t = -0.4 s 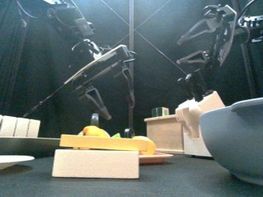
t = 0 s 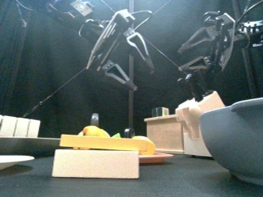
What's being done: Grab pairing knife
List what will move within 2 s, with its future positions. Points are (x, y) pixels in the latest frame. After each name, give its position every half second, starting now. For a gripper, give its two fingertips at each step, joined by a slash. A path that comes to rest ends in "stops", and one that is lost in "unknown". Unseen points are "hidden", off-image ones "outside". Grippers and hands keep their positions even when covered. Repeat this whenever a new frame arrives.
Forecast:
left gripper: (136, 90)/(152, 73) (161, 86)/(180, 74) (177, 89)/(198, 76) (176, 95)/(199, 87) (183, 97)/(194, 95)
right gripper: (178, 52)/(179, 69) (180, 59)/(182, 76) (184, 59)/(186, 75) (186, 57)/(189, 73) (186, 56)/(189, 73)

